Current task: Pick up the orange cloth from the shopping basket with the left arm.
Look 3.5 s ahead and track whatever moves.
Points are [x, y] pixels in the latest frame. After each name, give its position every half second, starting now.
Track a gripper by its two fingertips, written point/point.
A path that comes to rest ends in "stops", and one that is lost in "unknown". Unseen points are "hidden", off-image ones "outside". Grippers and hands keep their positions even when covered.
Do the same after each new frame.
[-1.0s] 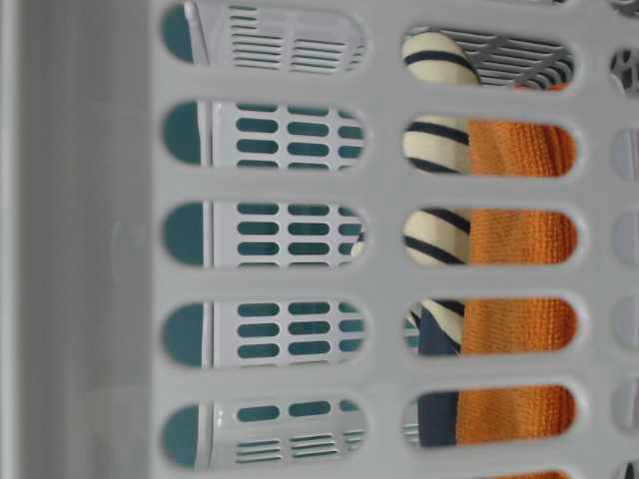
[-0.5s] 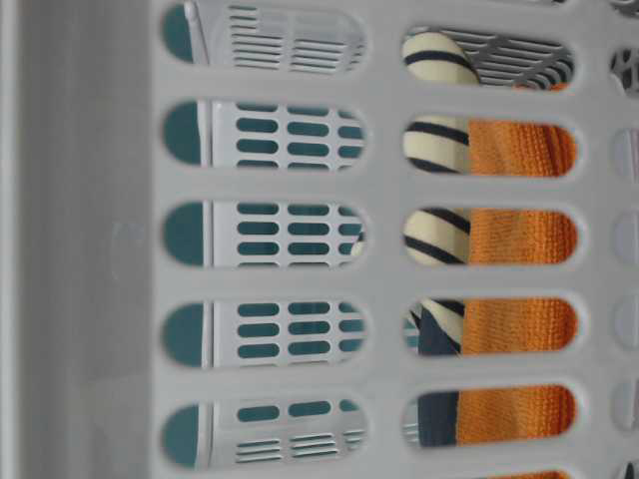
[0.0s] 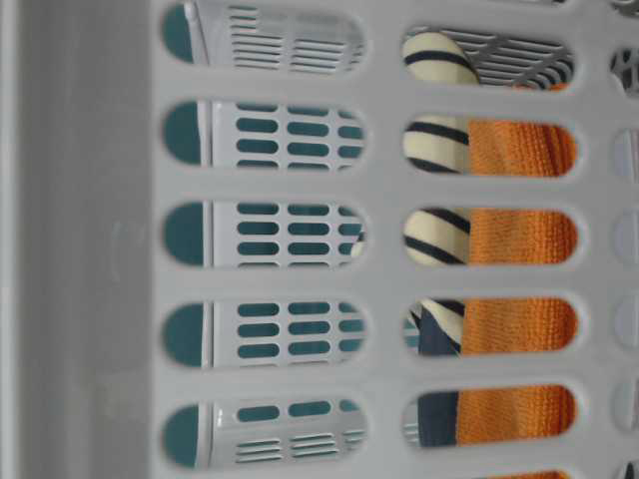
orange cloth: [527, 287] [528, 288] [528, 289] [514, 288] [294, 284] hidden hidden hidden
black robot gripper: outside outside [593, 291]/[531, 277] [572, 289]/[537, 279] [298, 286]/[278, 278] outside outside outside

